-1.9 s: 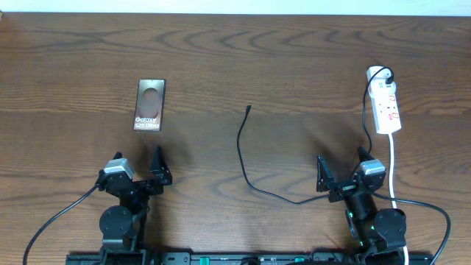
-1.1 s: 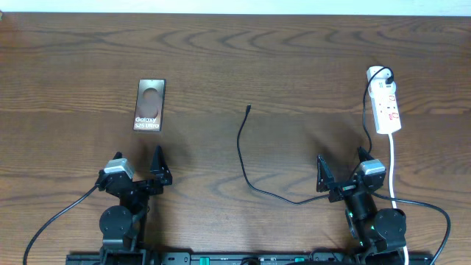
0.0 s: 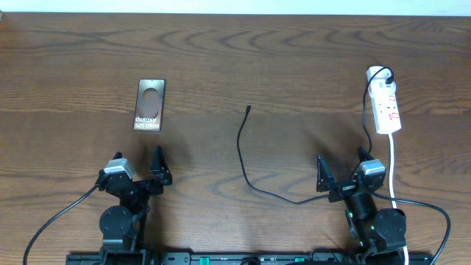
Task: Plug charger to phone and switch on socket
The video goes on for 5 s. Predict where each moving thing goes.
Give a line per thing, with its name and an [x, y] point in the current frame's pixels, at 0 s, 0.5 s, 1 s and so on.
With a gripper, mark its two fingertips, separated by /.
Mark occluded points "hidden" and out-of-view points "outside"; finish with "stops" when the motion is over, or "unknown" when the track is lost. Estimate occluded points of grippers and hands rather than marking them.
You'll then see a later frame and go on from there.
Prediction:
robot's left gripper: [123, 153]/[159, 148] [124, 152]/[160, 148] [142, 161]/[176, 158] [135, 120]/[172, 116] [129, 98]/[167, 107] [128, 108]/[164, 114] [129, 105]/[161, 109] [134, 107]/[165, 110] [134, 104]/[165, 107] [137, 107]/[167, 109] [139, 105]/[166, 107]

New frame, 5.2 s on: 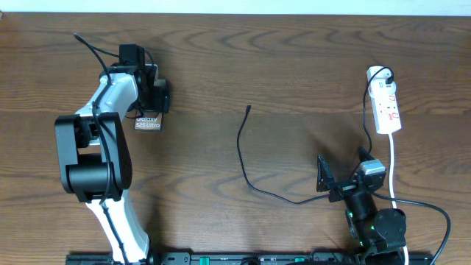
Galaxy S25 Ultra phone: [150, 105] [149, 105] [150, 109] [151, 112] [150, 113] [150, 113] [150, 113] [150, 113] [150, 114] [151, 118] [152, 122]
robot's left gripper: [139, 105]/[165, 107] [139, 106]/[162, 107] [137, 112]/[160, 112] [168, 109]/[191, 111] [126, 111]/[160, 107] [134, 120]/[166, 115] [132, 103]/[164, 98] [133, 104]/[164, 99] [139, 105]/[166, 102] [141, 105]/[165, 102] [140, 112]/[164, 110]

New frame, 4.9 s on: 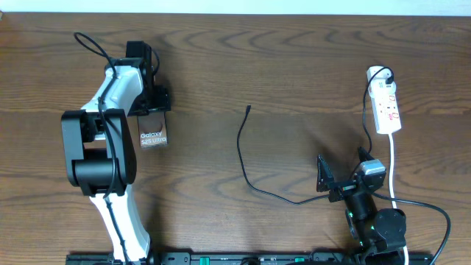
Galaxy S25 Ultra phone: [152, 121] [152, 124] [152, 125] [155, 130] [160, 136] stops
robot's left gripper: [140, 111]/[164, 108] [139, 111]/[164, 109] [139, 113]/[164, 110] [142, 116]/[166, 111] [164, 124]/[170, 122] [163, 130]/[193, 124] [150, 139]/[182, 132] [149, 149]/[180, 141] [152, 151]/[182, 142] [153, 157]/[183, 148] [157, 155]/[180, 148]

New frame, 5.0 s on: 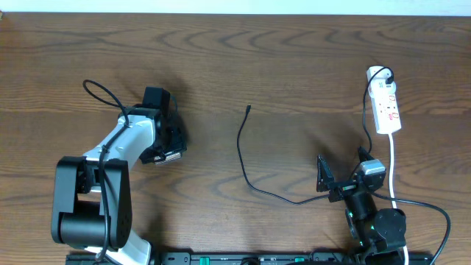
Galaxy S25 Ultra phone: [161, 138] [161, 138] [163, 134] [180, 133] [195, 135] [201, 137] [202, 137] stops
robot's left gripper: [157, 155]/[180, 148] [157, 155]/[180, 148] [155, 153]/[178, 145] [173, 151]/[197, 146] [190, 151]/[214, 143] [198, 154]/[220, 144] [200, 155]/[221, 143] [203, 156]/[223, 142] [207, 156]/[227, 142] stops
robot's right gripper: [319, 157]/[356, 149] [319, 157]/[356, 149] [319, 157]/[356, 149] [319, 157]/[356, 149] [319, 157]/[356, 149] [319, 157]/[356, 149] [317, 157]/[350, 150] [314, 158]/[335, 155] [281, 177]/[301, 164] [245, 177]/[266, 166] [215, 167]/[230, 158]

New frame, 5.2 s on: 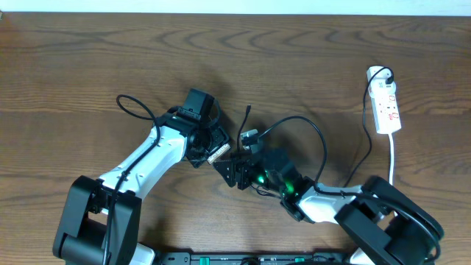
Galaxy S25 Ultra phone: [204, 135] [205, 135] [207, 135] [214, 121] [221, 107] [221, 103] [219, 102] [217, 100] [219, 97] [222, 90] [224, 97]
robot's left gripper: [208, 155]/[227, 140] [209, 154]/[227, 139] [216, 148]/[226, 139] [188, 128]/[213, 111] [191, 120]/[208, 113] [202, 113]/[210, 104] [215, 96]/[219, 87] [220, 91]/[220, 86] [218, 96]/[218, 95] [224, 83]/[224, 82] [228, 91]/[227, 90]
robot's right gripper: [215, 164]/[229, 156] [209, 151]/[221, 148] [215, 146]/[215, 146] [224, 135]/[224, 135] [237, 116]/[237, 116] [235, 116]/[235, 116] [231, 118]/[231, 118] [232, 115]/[232, 115] [245, 105]/[255, 106] [272, 138]/[297, 137] [283, 155]/[312, 155]

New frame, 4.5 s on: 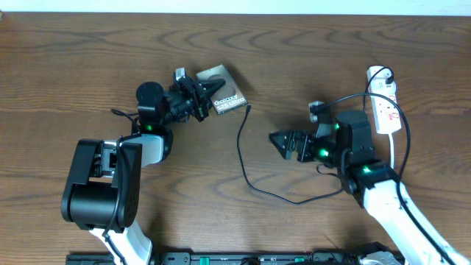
Galaxy S25 Ultra phone: [222, 90] [224, 96] [226, 103] [227, 106] [207, 98] [199, 97] [199, 98] [199, 99] [206, 103] [214, 102] [219, 96]
black charger cable: [313, 199] [313, 199] [313, 199] [313, 199] [313, 199] [313, 199] [313, 199] [321, 204] [339, 212] [349, 215] [348, 213]
robot's left gripper: [224, 82]/[224, 81] [227, 91]/[227, 90] [231, 98]/[231, 97] [232, 101]/[231, 100] [209, 90]/[208, 89] [203, 91]/[203, 90] [204, 92]/[204, 91] [204, 93]/[204, 92] [210, 99]/[209, 98] [223, 100]/[223, 99] [226, 90]/[226, 89]
robot's right gripper: [270, 135]/[294, 135] [283, 155]/[311, 155] [284, 158]/[313, 158] [284, 159]/[314, 160] [262, 144]/[290, 137] [241, 118]/[261, 115] [241, 113]/[252, 114] [250, 116]/[250, 116] [253, 118]/[253, 118] [252, 164]/[252, 164] [258, 149]/[258, 149]

